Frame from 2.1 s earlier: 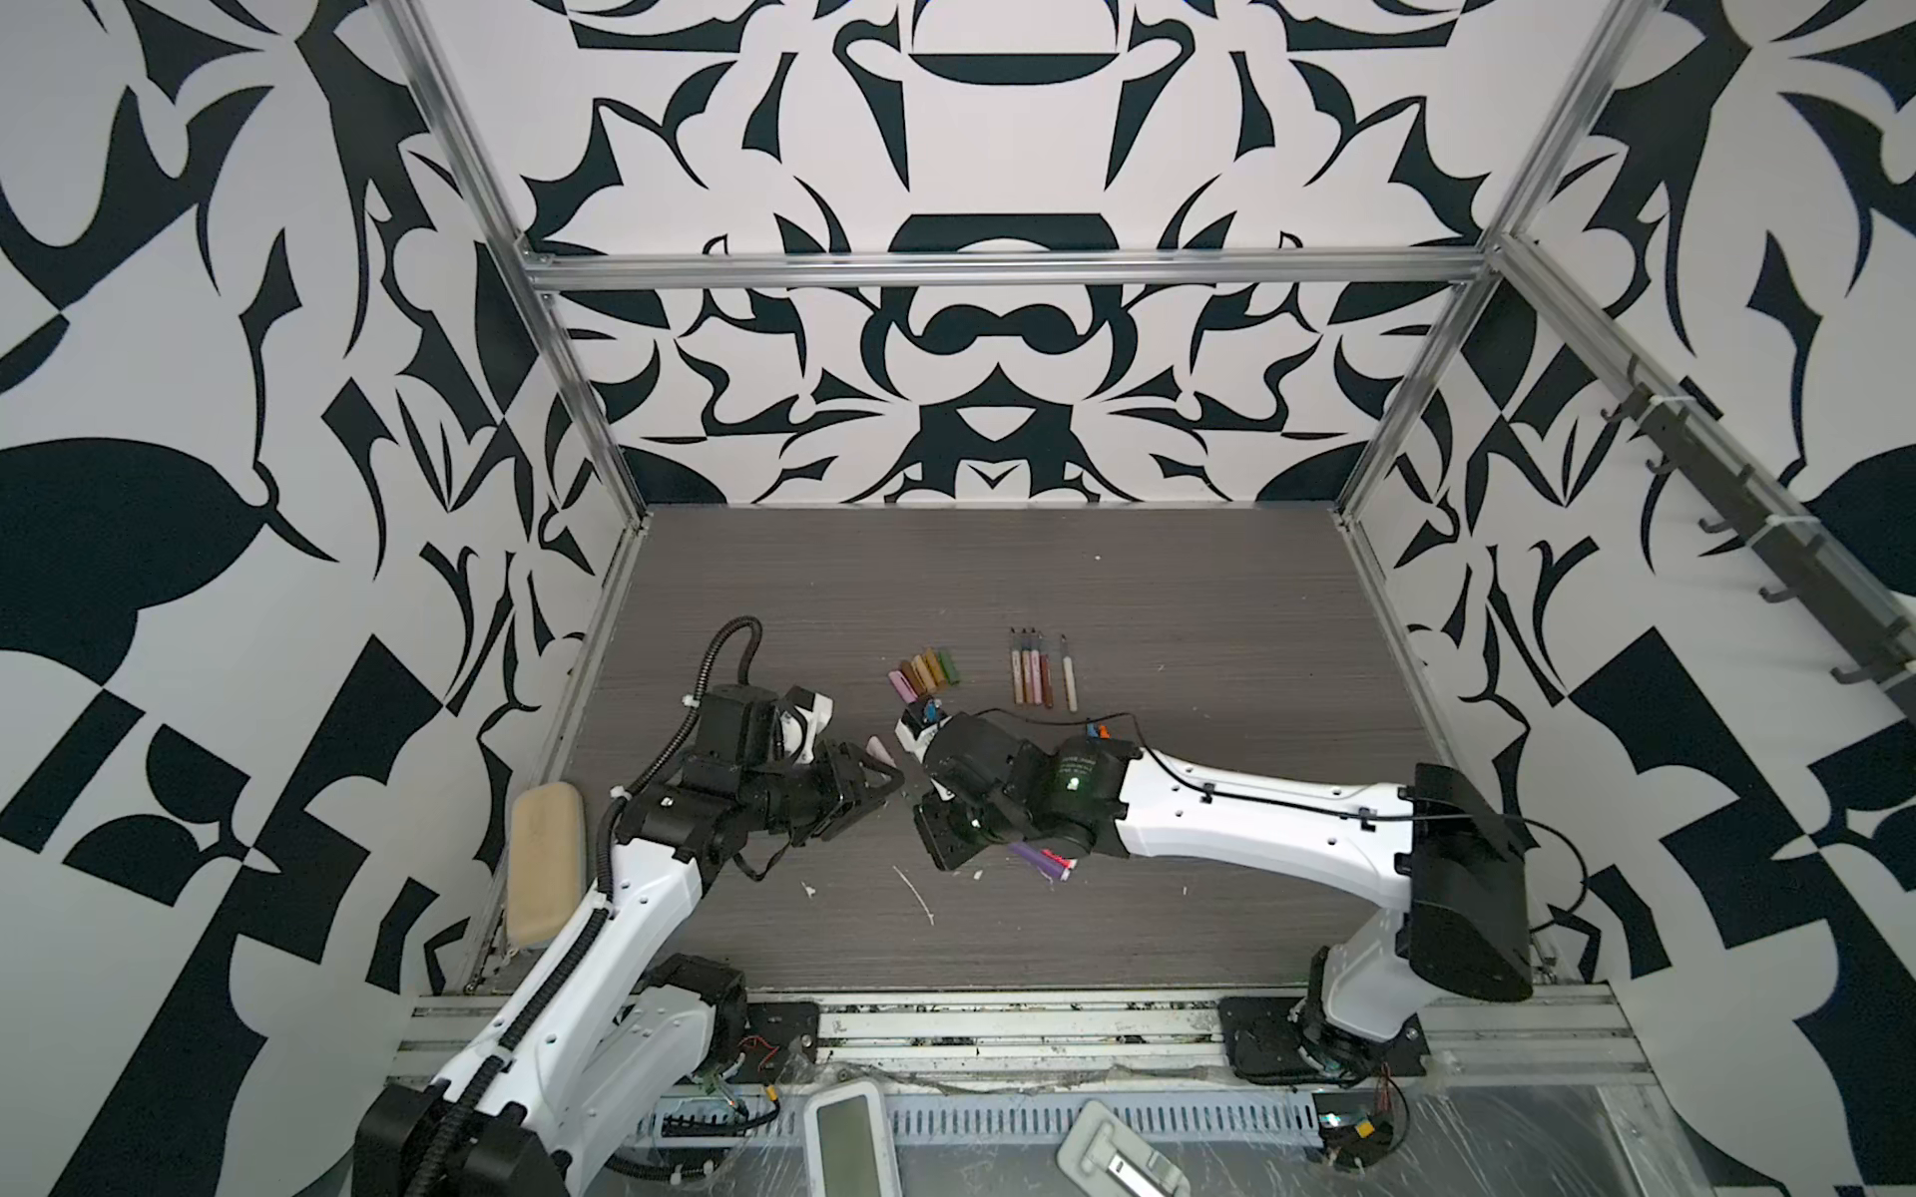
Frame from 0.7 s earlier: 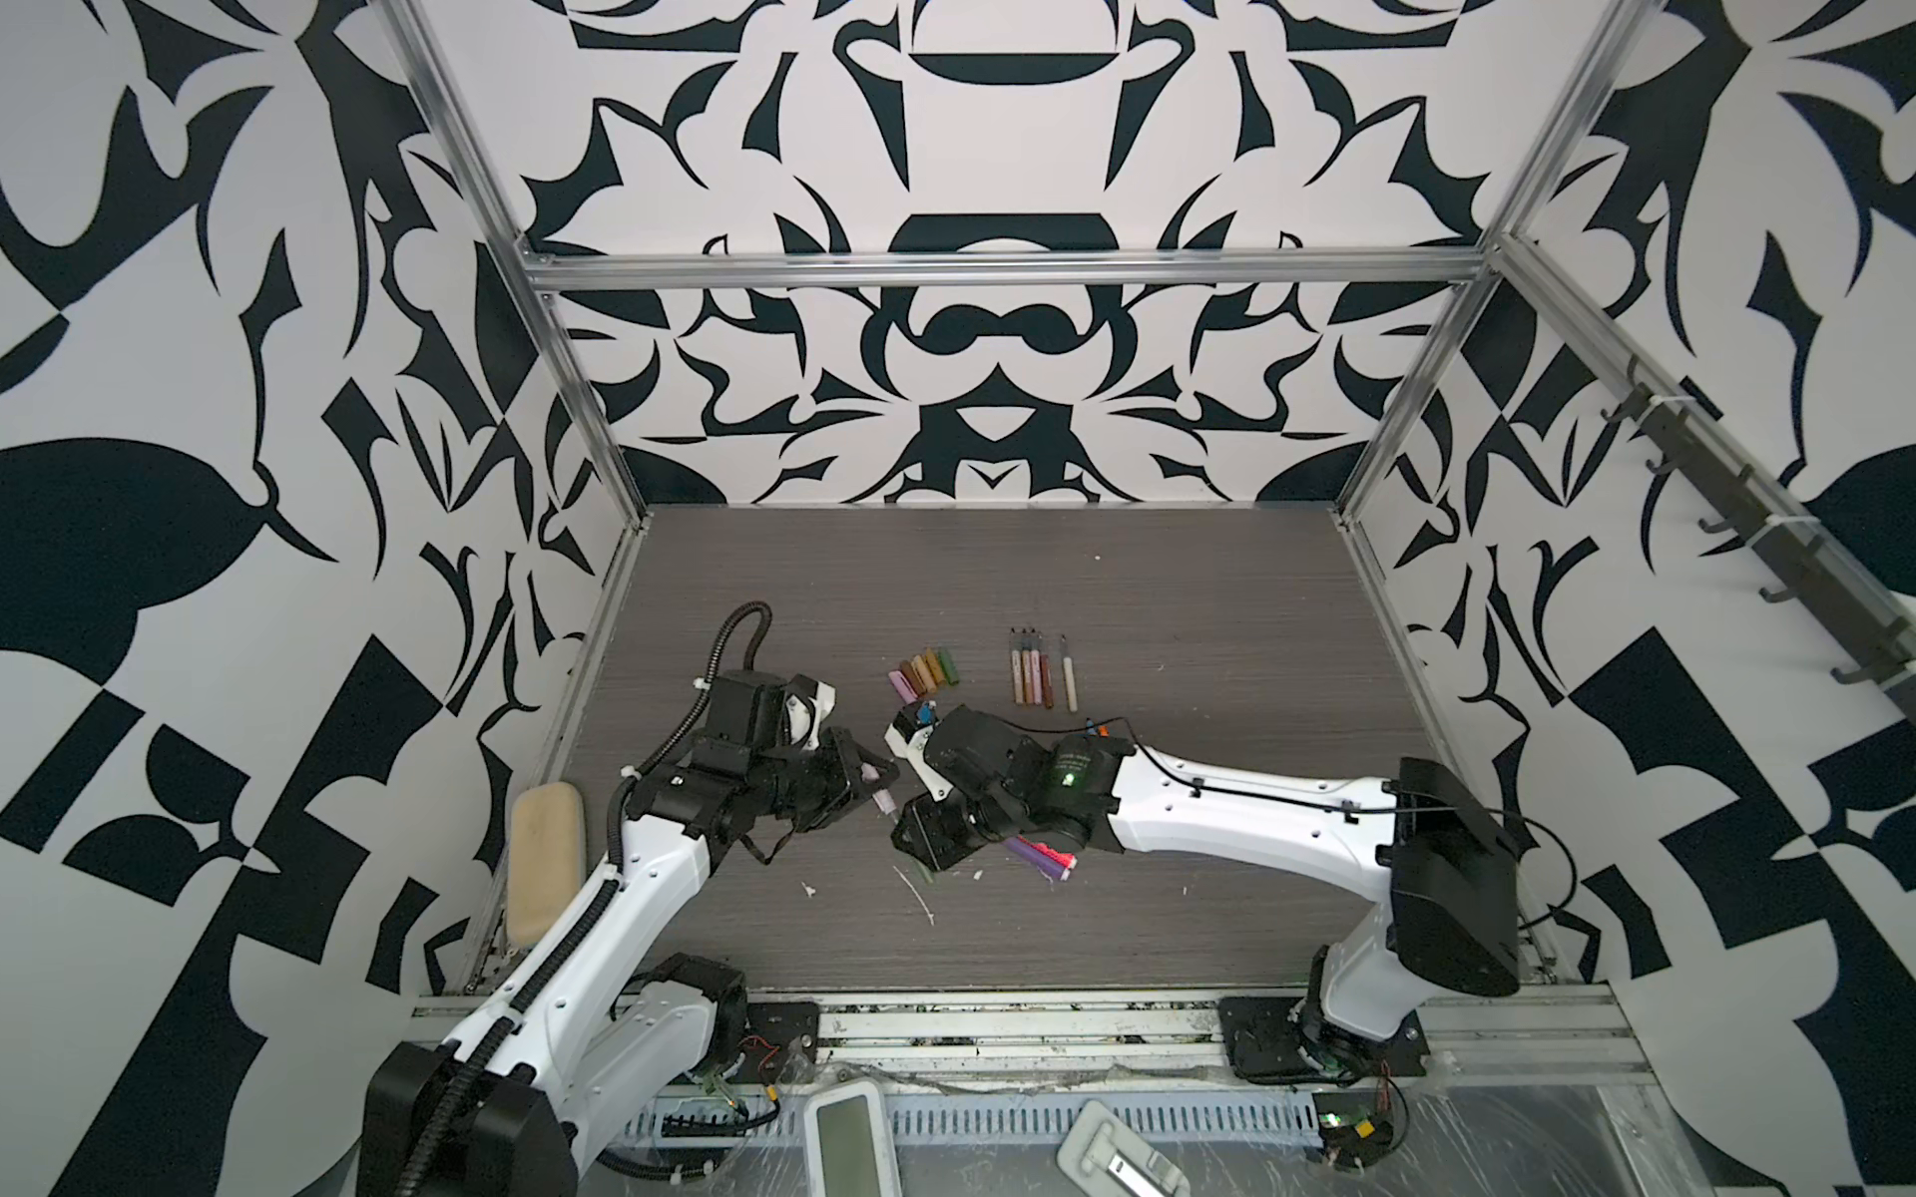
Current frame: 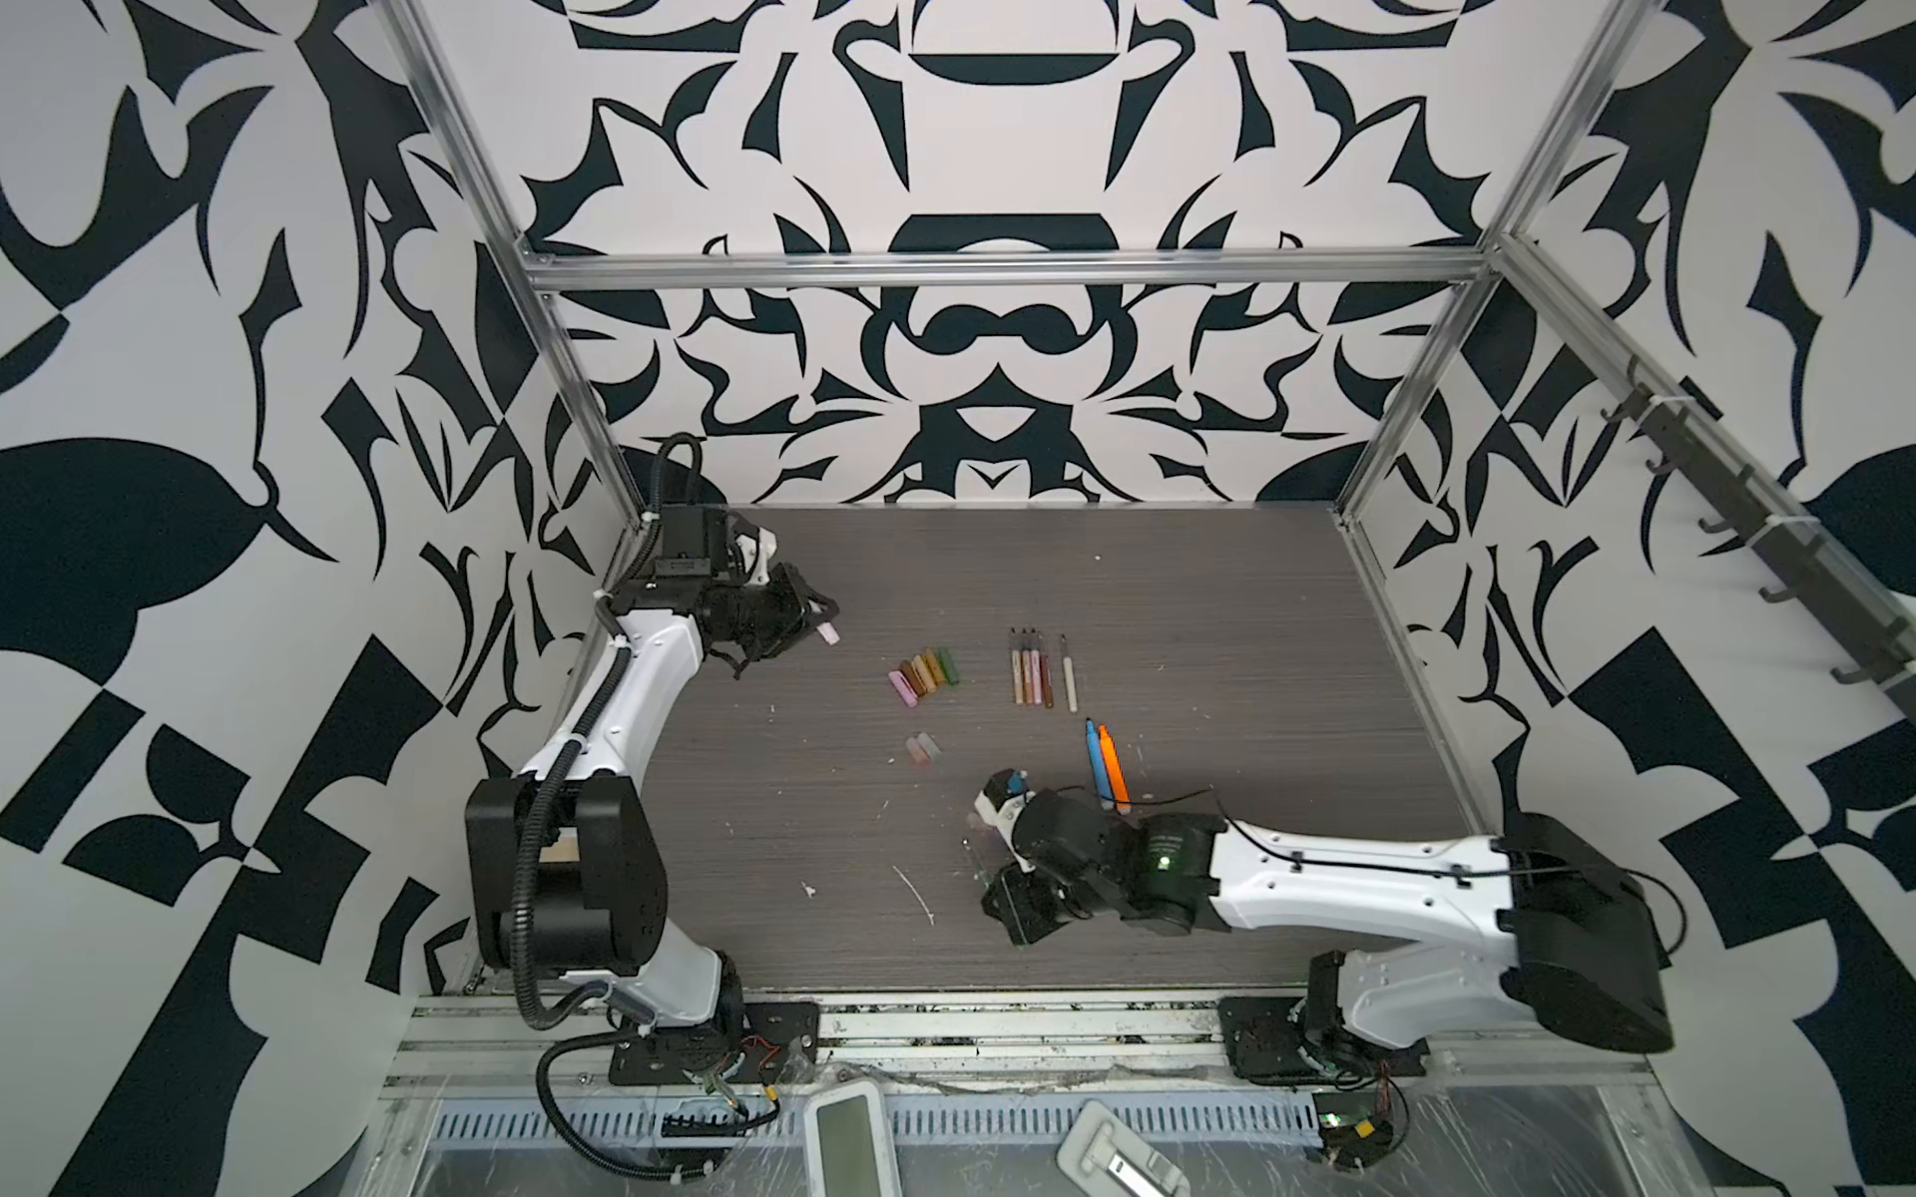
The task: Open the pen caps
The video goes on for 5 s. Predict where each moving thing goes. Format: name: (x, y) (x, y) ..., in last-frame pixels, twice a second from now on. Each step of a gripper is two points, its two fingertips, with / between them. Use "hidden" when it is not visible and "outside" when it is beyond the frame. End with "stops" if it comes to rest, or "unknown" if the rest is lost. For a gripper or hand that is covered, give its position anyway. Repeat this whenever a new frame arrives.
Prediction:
light pink pen cap: (826, 631) (849, 687) (869, 692) (888, 696) stops
robot's left gripper: (832, 615)/(837, 610) (854, 680)/(859, 675) (874, 699)/(879, 694) (881, 695)/(893, 684) (879, 695)/(891, 683) (849, 685)/(864, 676) (825, 740)/(846, 735) stops
robot's right gripper: (985, 902)/(991, 899) (1005, 860)/(1011, 858) (1009, 862)/(1015, 860) (1010, 866)/(1015, 864) (1019, 861)/(1026, 859) (1101, 688)/(1106, 689) (1094, 689)/(1099, 690) (1082, 683)/(1086, 685) (1076, 682)/(1086, 685) (1071, 673)/(1075, 674) (1057, 672)/(1065, 675)

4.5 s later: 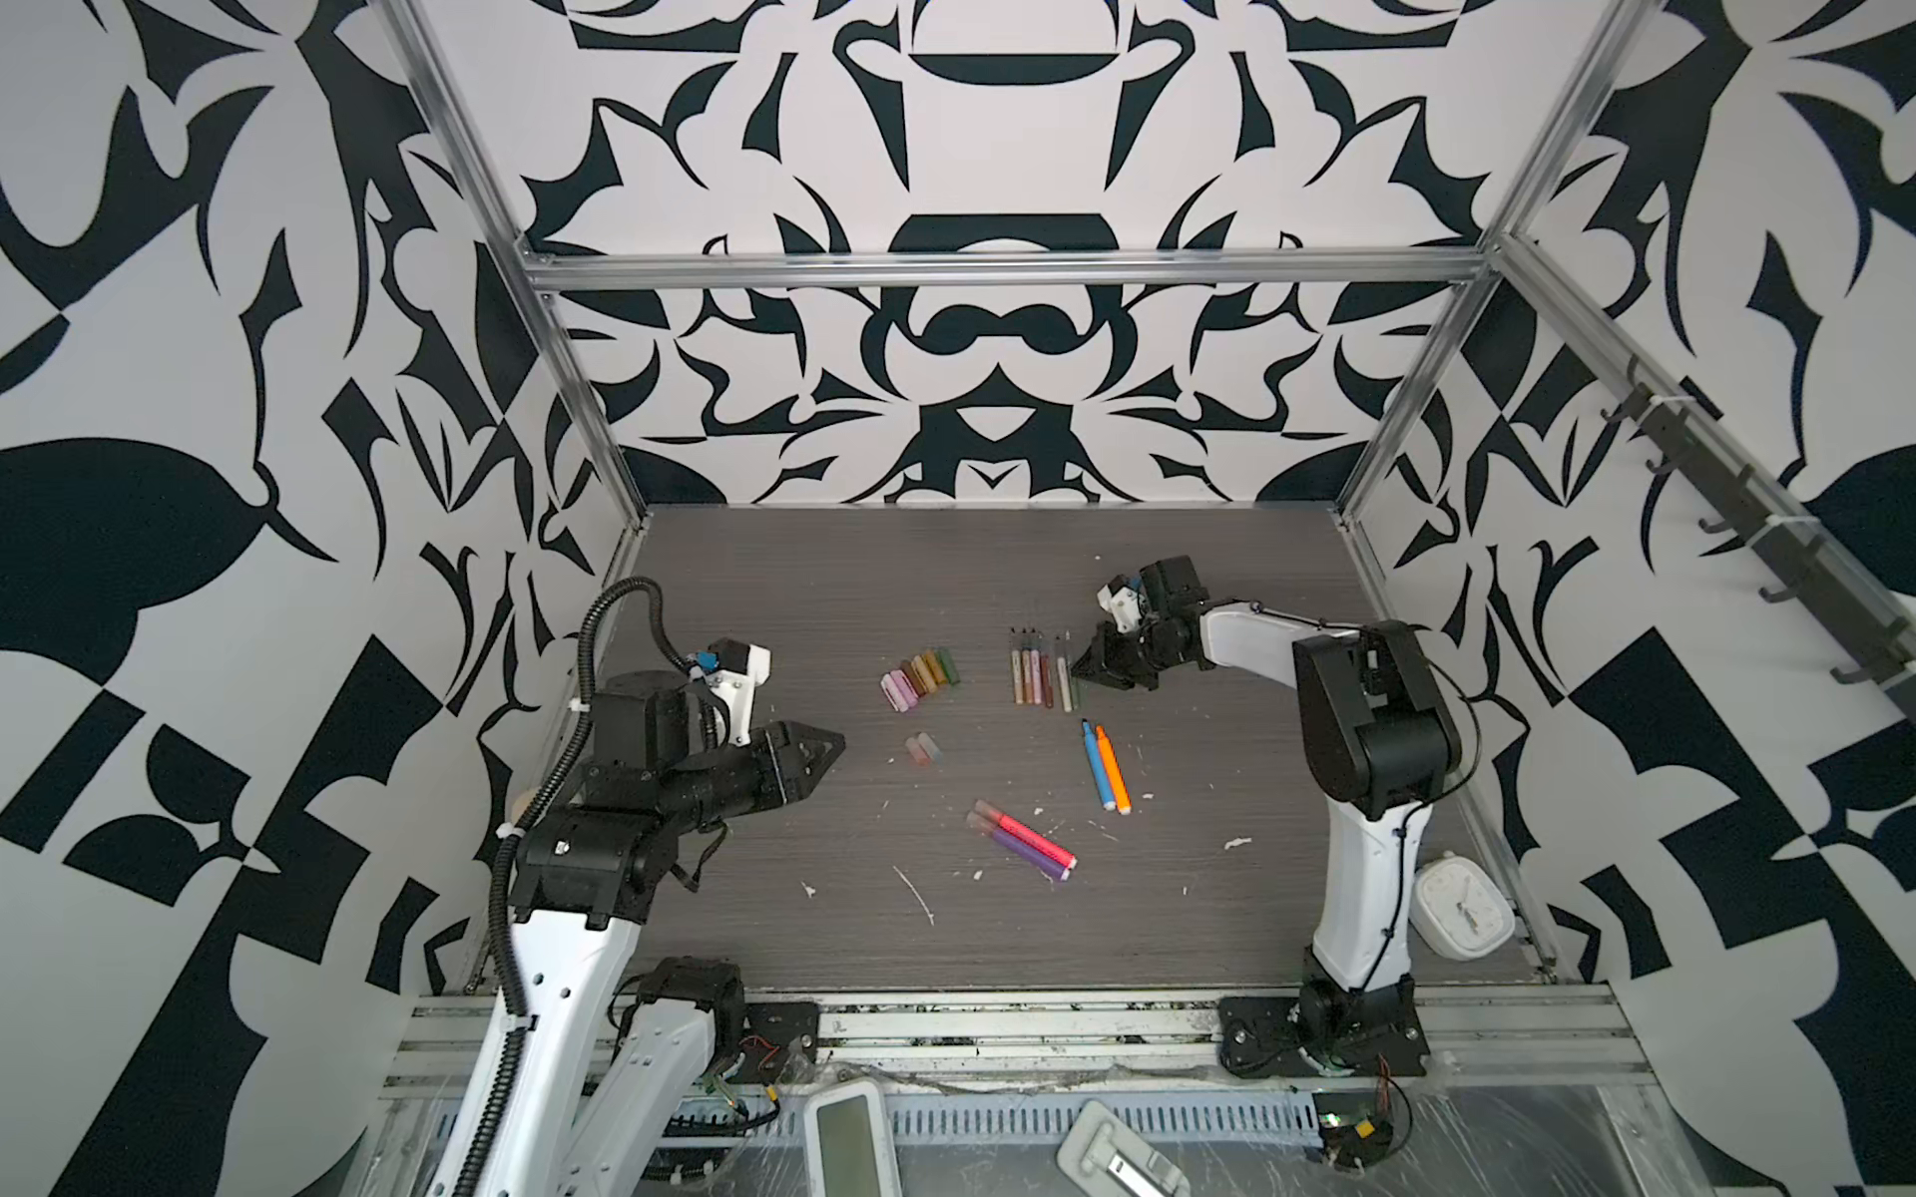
purple highlighter: (1024, 850) (1024, 850) (1024, 850) (1024, 850) (1024, 850) (1024, 850) (1024, 850) hidden hidden (968, 840) (957, 823)
translucent highlighter cap: (979, 823) (979, 823) (979, 823) (979, 823) (979, 823) (979, 823) (982, 821) hidden hidden (936, 799) (932, 777)
robot's left gripper: (825, 747)/(844, 742) (824, 747)/(844, 742) (824, 747)/(844, 742) (824, 747)/(843, 742) (825, 746)/(844, 741) (825, 746)/(844, 741) (825, 745)/(844, 740) (826, 745)/(844, 740) (825, 745)/(844, 739) (850, 754)/(866, 742) (905, 767)/(925, 757)
robot's right gripper: (1071, 673)/(1075, 674) (1057, 672)/(1065, 675) (1050, 666)/(1069, 674) (1032, 742)/(1052, 738) (1024, 862)/(1041, 852) (1031, 860)/(1047, 850) (1036, 870)/(1052, 859) (1012, 876)/(1028, 863) (998, 882)/(1006, 875) (959, 856)/(967, 850) (948, 825)/(957, 820)

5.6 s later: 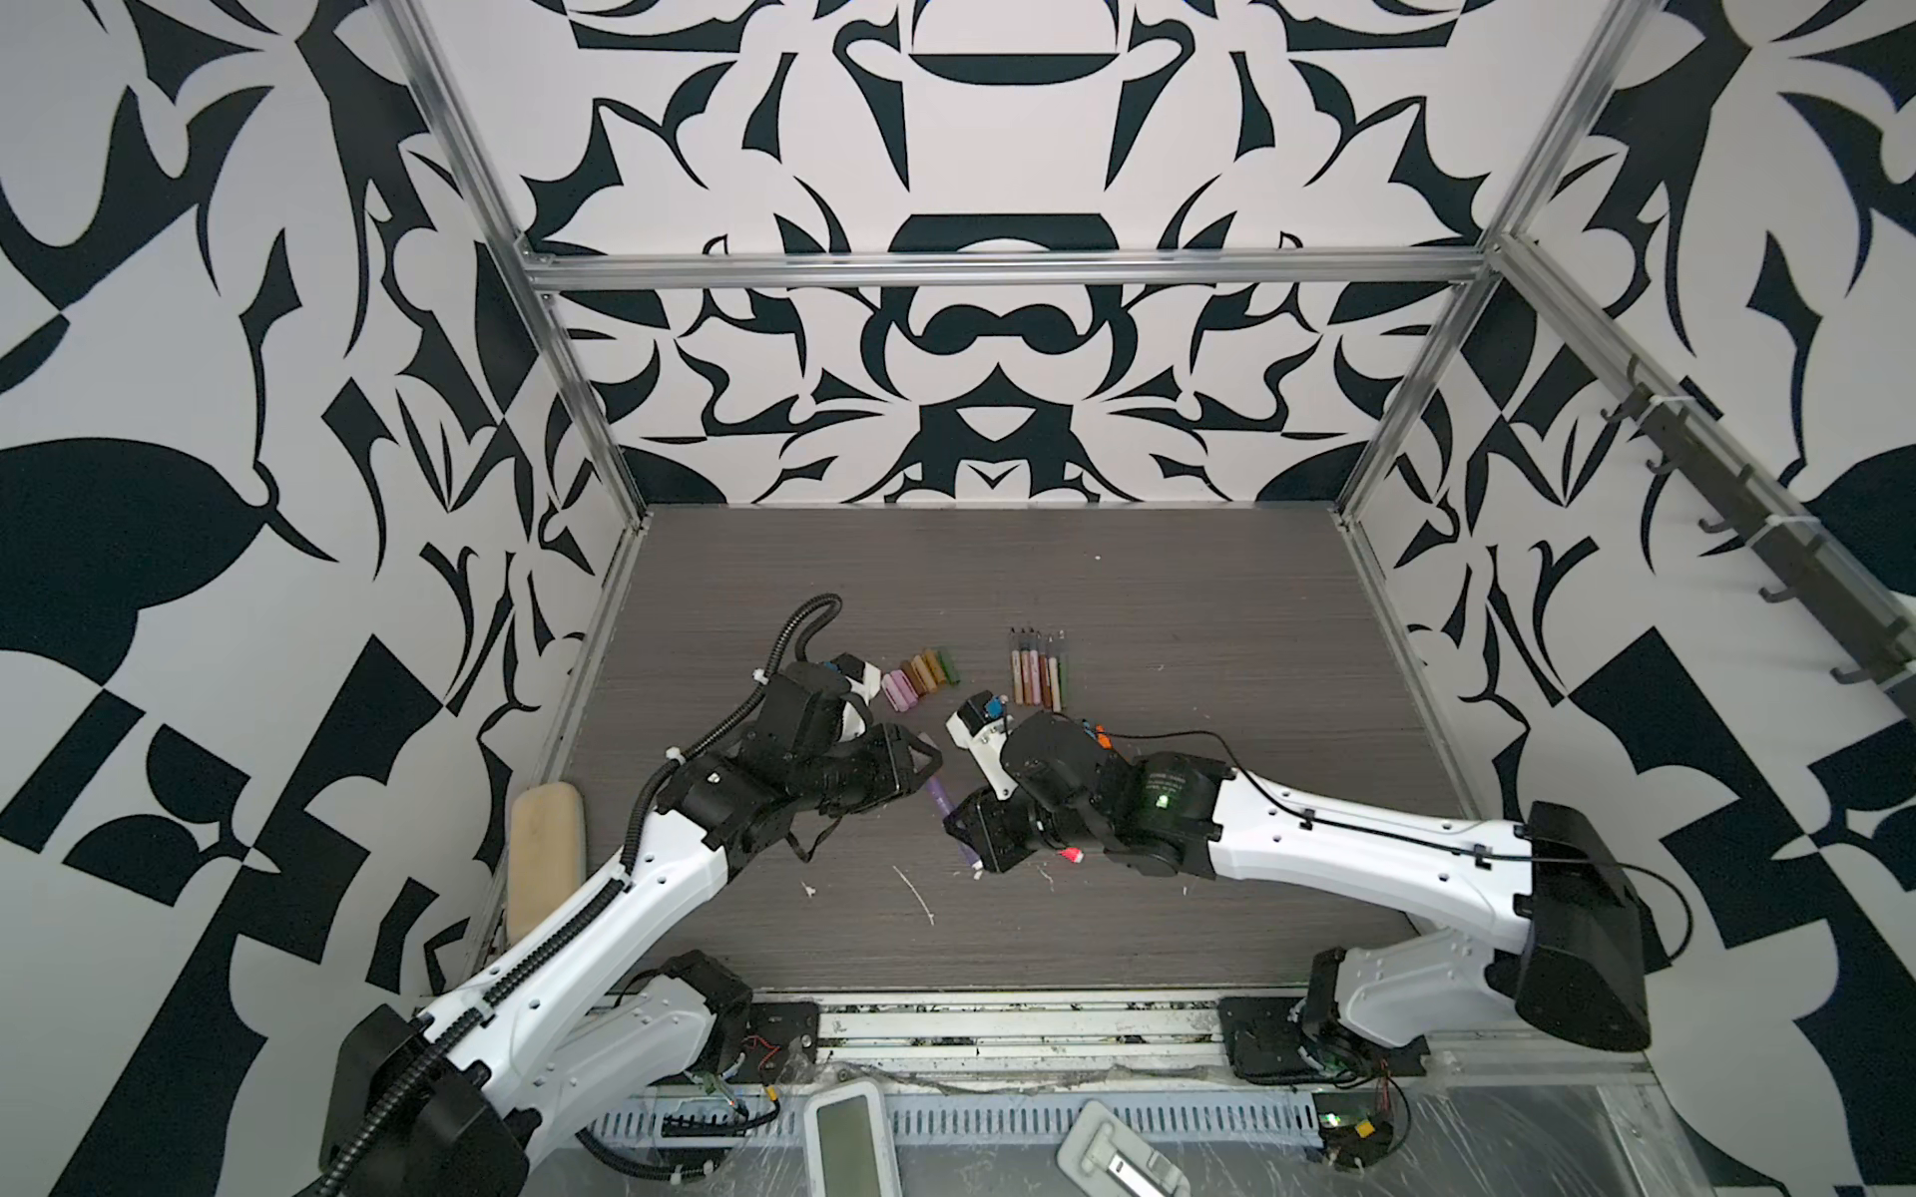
translucent highlighter cap: (928, 775) (924, 778) (920, 781) (925, 779) (933, 776) (934, 775) (934, 775) (934, 775) (934, 774) (931, 762) (922, 733)
robot's left gripper: (920, 769)/(942, 760) (920, 768)/(942, 758) (923, 766)/(939, 760) (921, 767)/(941, 759) (929, 763)/(942, 758) (926, 765)/(945, 757) (930, 765)/(943, 759) (938, 763)/(947, 759) (937, 762)/(947, 758) (936, 759)/(945, 756) (917, 700)/(926, 697)
robot's right gripper: (947, 825)/(955, 821) (939, 836)/(947, 832) (942, 836)/(950, 832) (953, 833)/(961, 828) (952, 834)/(961, 830) (951, 833)/(959, 828) (947, 830)/(956, 826) (945, 835)/(962, 827) (941, 834)/(959, 827) (940, 833)/(943, 832) (921, 790)/(929, 787)

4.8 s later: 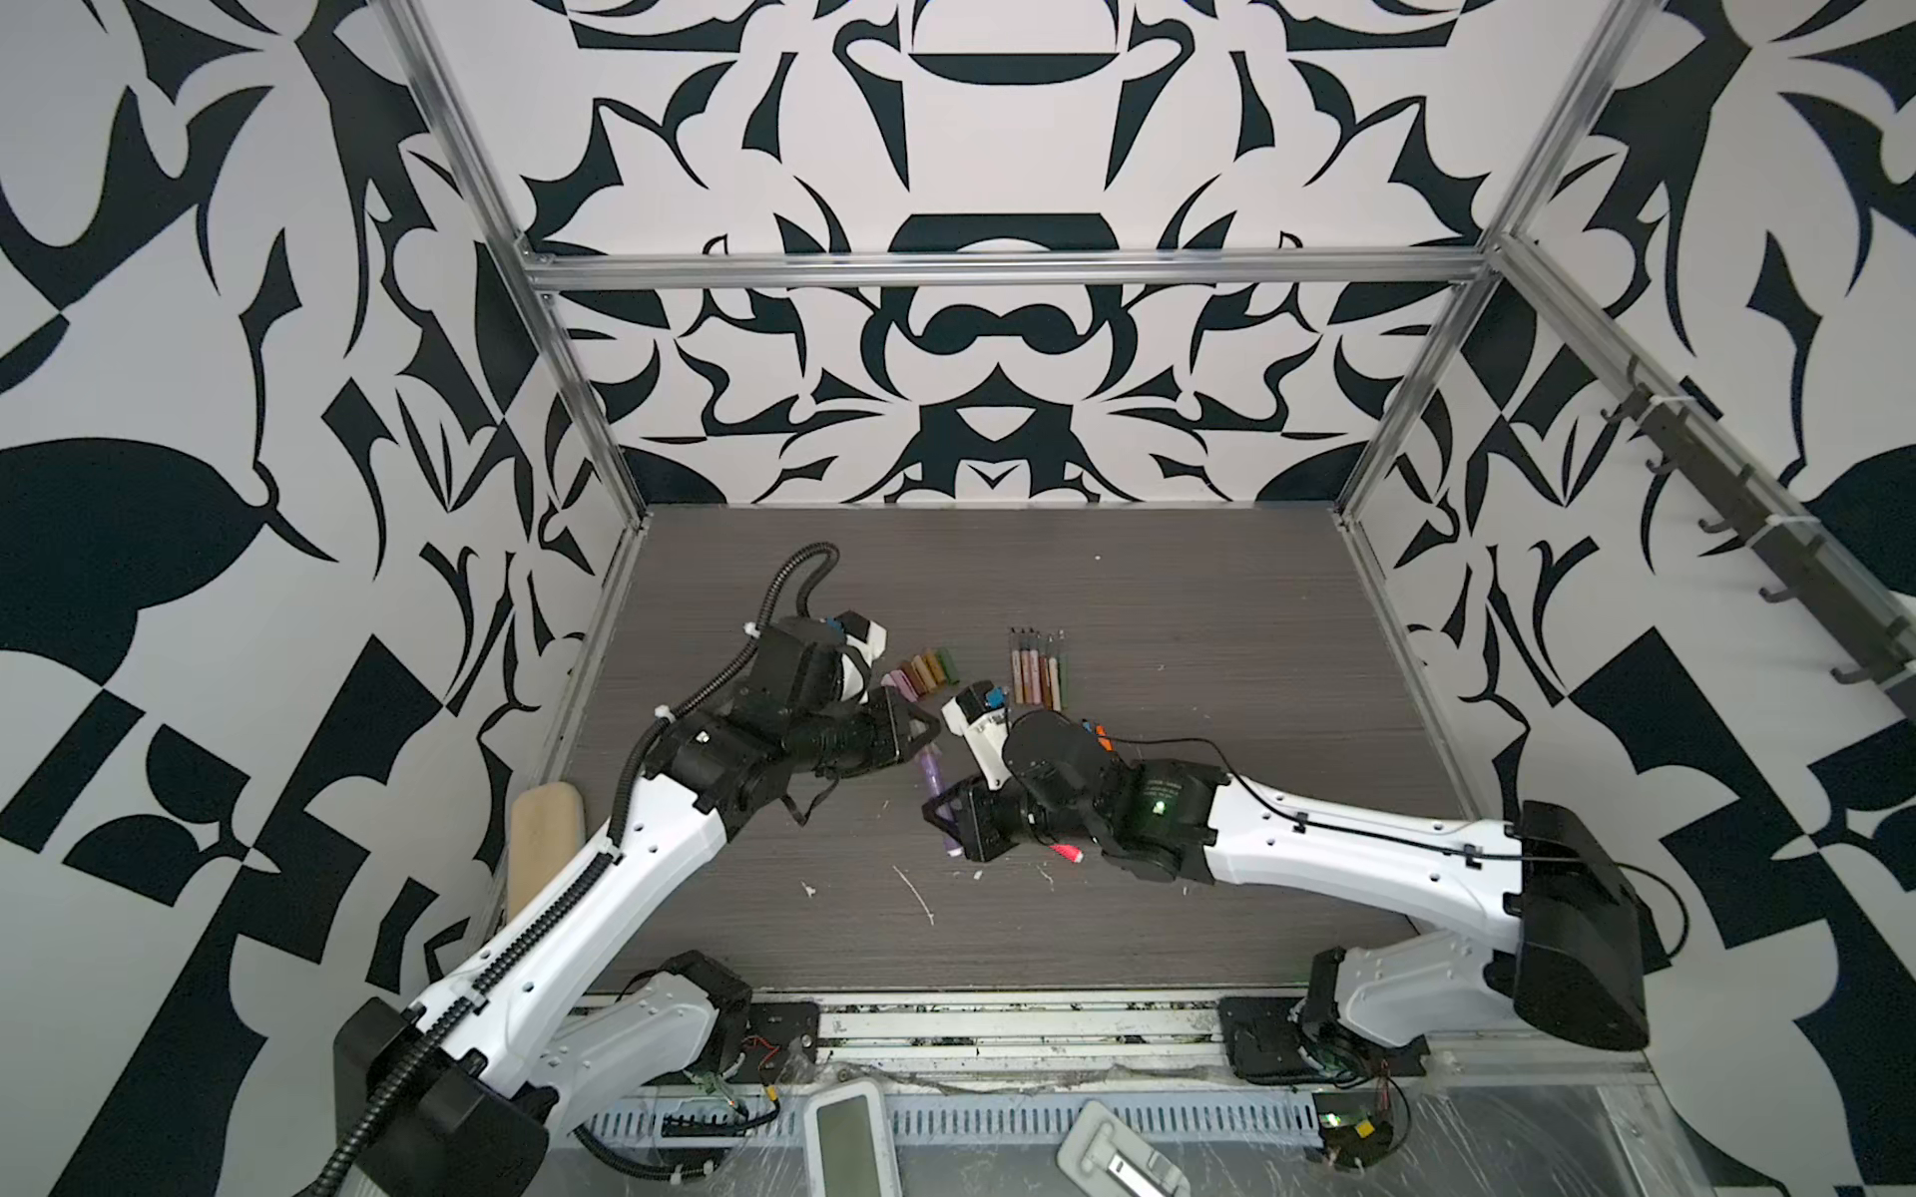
purple highlighter: (940, 799) (934, 760) (928, 751) (936, 792) (979, 805) (1063, 787) (1148, 769) stops
translucent highlighter cap: (925, 745) (916, 709) (907, 697) (858, 664) (838, 666) (851, 707) (864, 749) (873, 767) (887, 764) (900, 758) (901, 757)
robot's left gripper: (924, 727)/(934, 724) (919, 692)/(928, 689) (909, 686)/(917, 681) (895, 685)/(902, 679) (792, 602)/(799, 595) (845, 678)/(852, 671) (865, 747)/(871, 741) (874, 763)/(881, 757) (885, 758)/(894, 750) (886, 760)/(900, 748) (889, 735)/(903, 724)
robot's right gripper: (928, 813)/(935, 810) (921, 783)/(929, 780) (918, 774)/(925, 771) (916, 771)/(923, 768) (962, 876)/(969, 872) (1015, 836)/(1023, 834) (1143, 780)/(1152, 781) (1156, 783)/(1165, 785) (1157, 797)/(1165, 799) stops

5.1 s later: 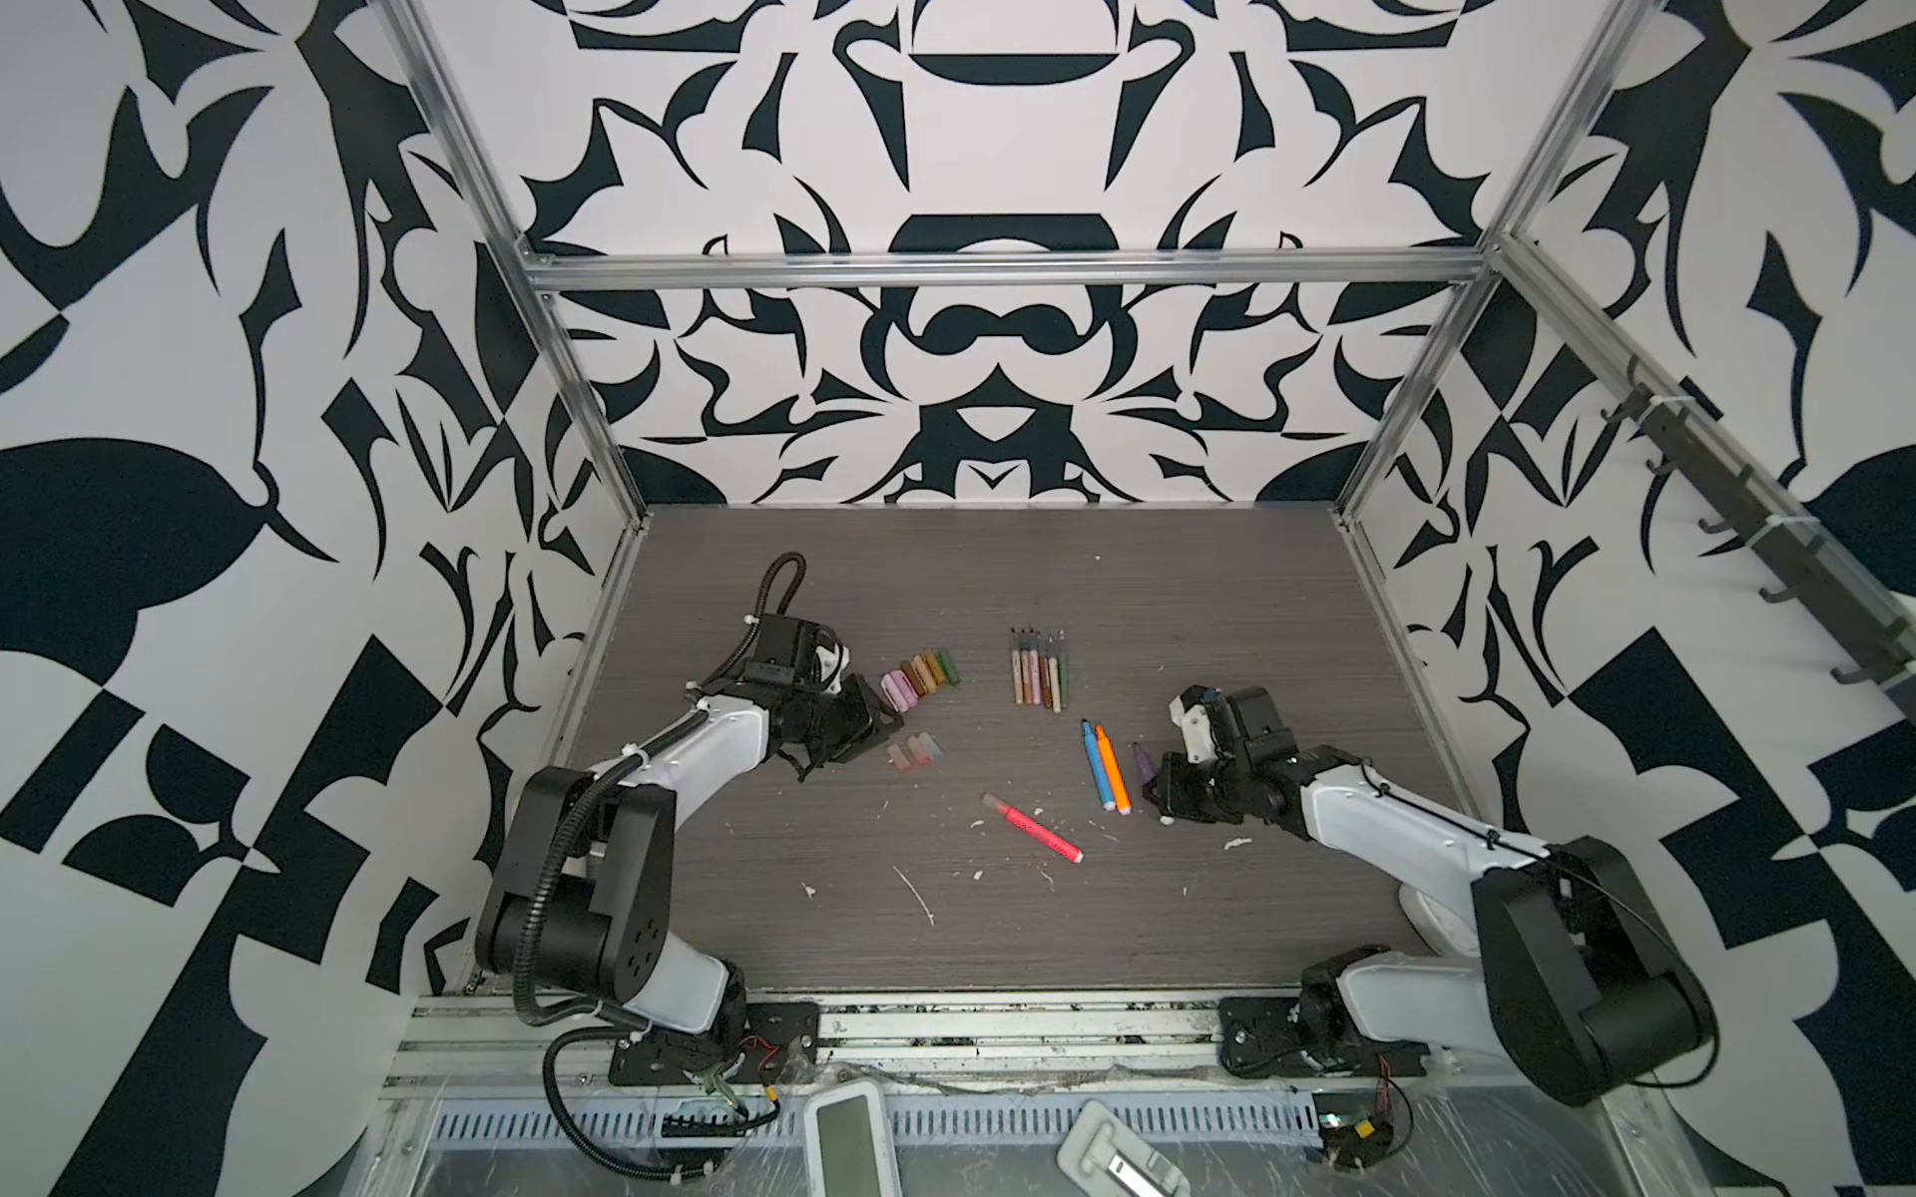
robot's left gripper: (889, 732)/(902, 721) (888, 741)/(901, 730) (887, 745)/(901, 734) (888, 747)/(901, 736) (888, 745)/(901, 734) (889, 746)/(902, 735) (905, 758)/(918, 749) (910, 775)/(924, 767) (899, 807)/(914, 798) (901, 819)/(917, 809) (922, 790)/(939, 779)
robot's right gripper: (1146, 792)/(1154, 793) (1134, 777)/(1142, 778) (1126, 777)/(1146, 780) (1125, 777)/(1139, 780) (1117, 776)/(1135, 778) (1123, 764)/(1154, 768) (1139, 766)/(1171, 767) (1066, 858)/(1097, 843) (1024, 841)/(1055, 822) (1033, 851)/(1064, 830) (1051, 861)/(1070, 847)

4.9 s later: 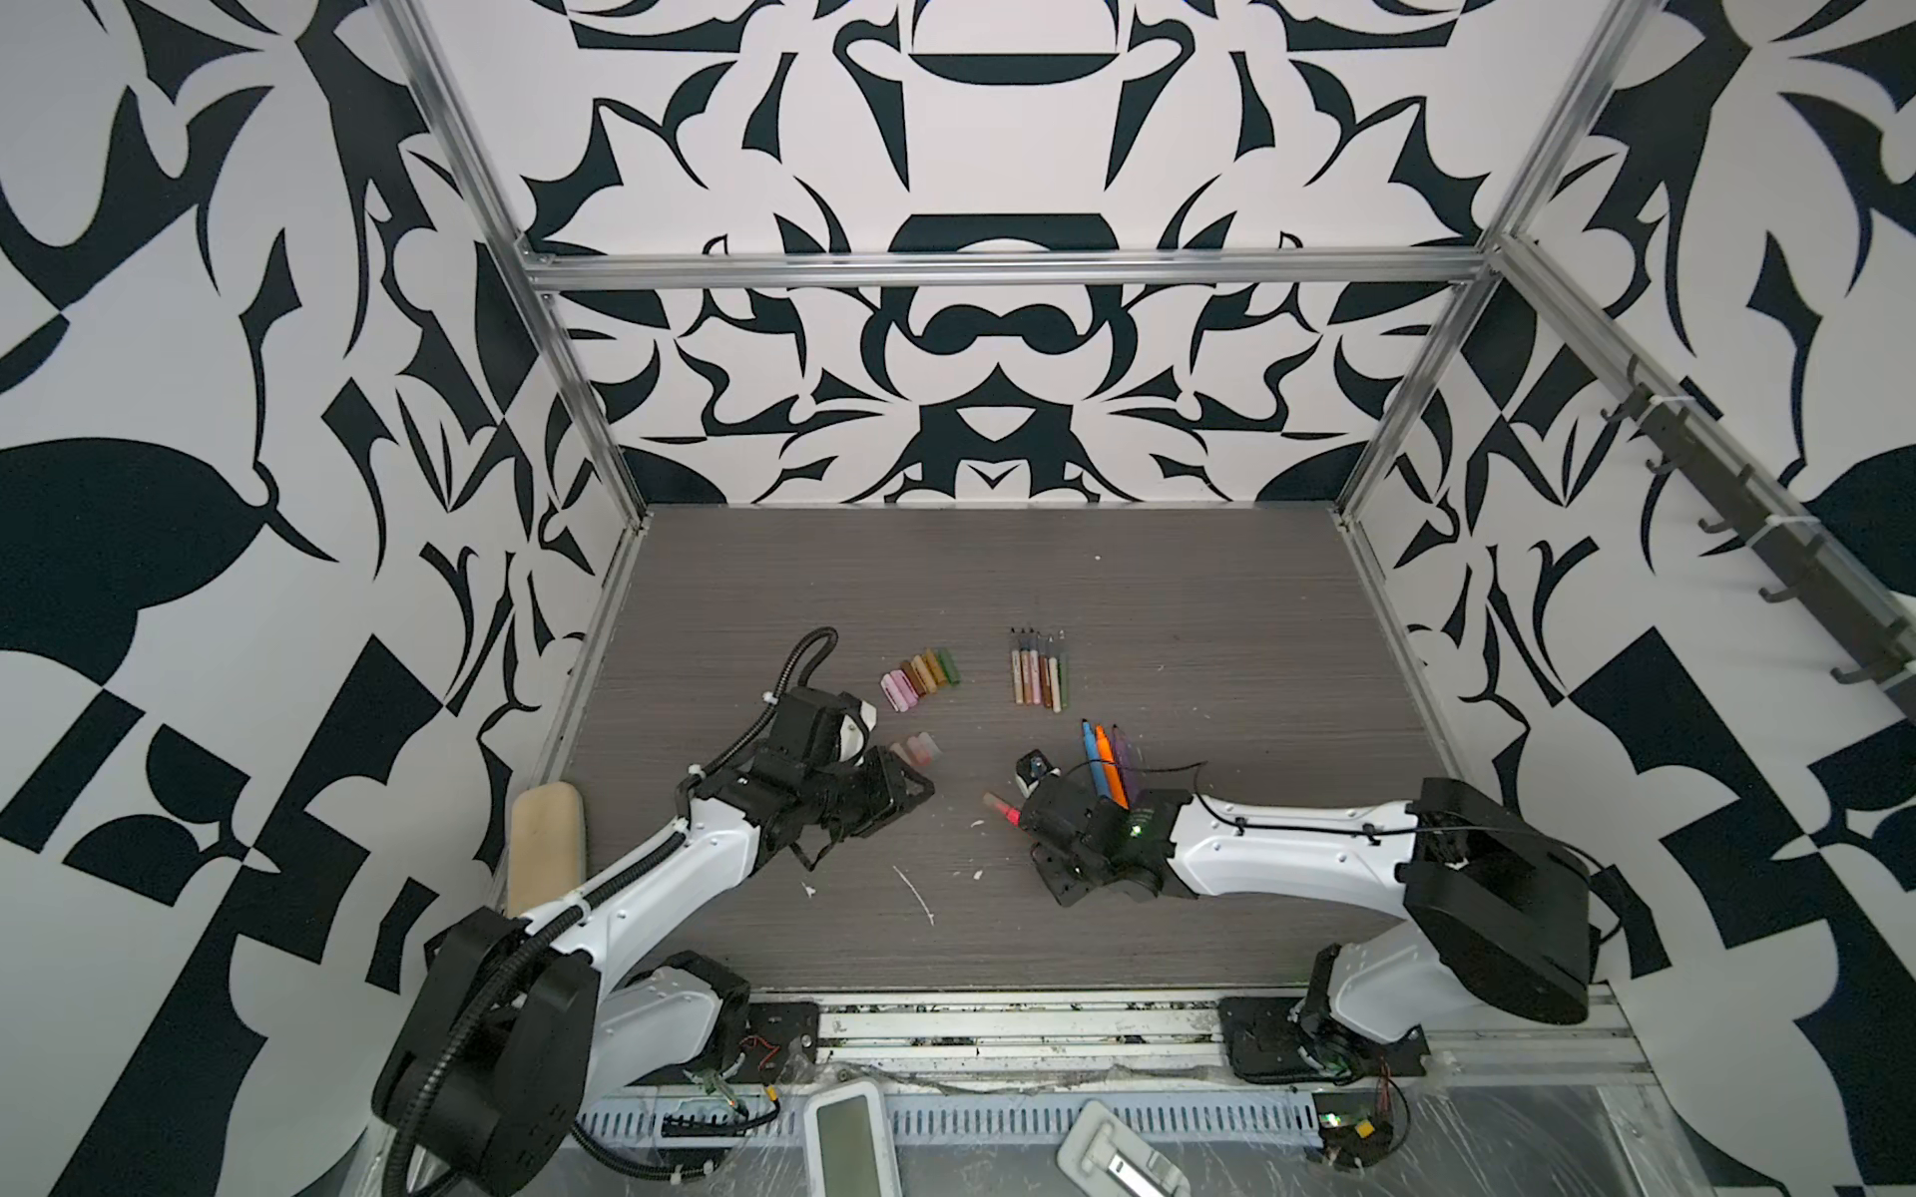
robot's left gripper: (916, 800)/(932, 789) (924, 787)/(940, 775) (885, 820)/(897, 806) (883, 826)/(897, 809) (906, 818)/(924, 800) (910, 780)/(931, 767) (907, 774)/(928, 761) (916, 758)/(938, 743) (928, 755)/(949, 740) (945, 766)/(967, 750) (994, 769)/(1021, 756)
robot's right gripper: (1046, 860)/(1071, 842) (1050, 851)/(1053, 849) (1007, 839)/(1008, 839) (982, 840)/(982, 839) (991, 854)/(1024, 839) (1057, 873)/(1092, 849) (1056, 865)/(1078, 847) (1063, 852)/(1070, 846) (1060, 853)/(1067, 848) (1055, 861)/(1062, 856) (1049, 866)/(1056, 862)

